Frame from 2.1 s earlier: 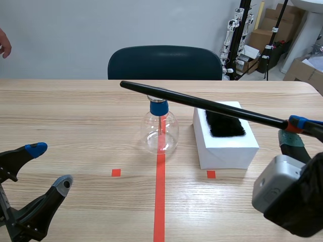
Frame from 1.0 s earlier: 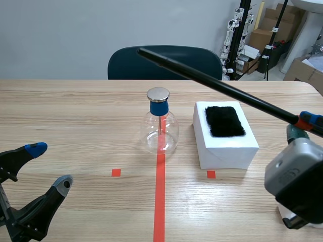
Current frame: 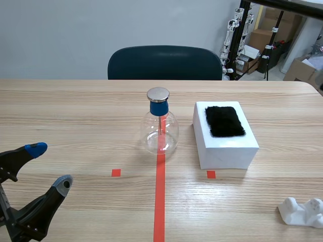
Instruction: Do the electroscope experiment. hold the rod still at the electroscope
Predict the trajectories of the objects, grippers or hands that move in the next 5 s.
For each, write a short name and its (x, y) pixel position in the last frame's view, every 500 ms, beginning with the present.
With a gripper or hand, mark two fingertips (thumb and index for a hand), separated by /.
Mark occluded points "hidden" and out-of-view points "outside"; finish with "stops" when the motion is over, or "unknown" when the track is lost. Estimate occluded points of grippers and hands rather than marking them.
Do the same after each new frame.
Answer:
black rod: (293, 7) (241, 40) (227, 65) (224, 70) (223, 72) (223, 72) (223, 72) (223, 72) (223, 72) (223, 72) (226, 67)
hand on the left: outside outside outside outside (9, 58)/(16, 62) (35, 57)/(44, 64) (35, 54)/(43, 61) (7, 56)/(13, 63) outside outside outside
hand on the right: outside outside outside outside (89, 43)/(86, 55) (169, 58)/(172, 84) (165, 41)/(175, 68) outside outside outside outside
robot's right gripper: outside (302, 38)/(306, 31) (276, 59)/(277, 53) (269, 63)/(270, 57) stops

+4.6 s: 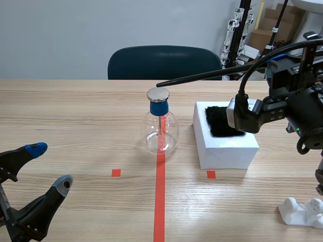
black rod: (223, 72) (227, 66) (230, 61) (261, 35) (293, 30) (288, 84) (265, 121) (252, 130) stops
robot's right gripper: (270, 65)/(270, 59) (269, 65)/(270, 60) (272, 62)/(272, 56) outside outside outside outside outside stops

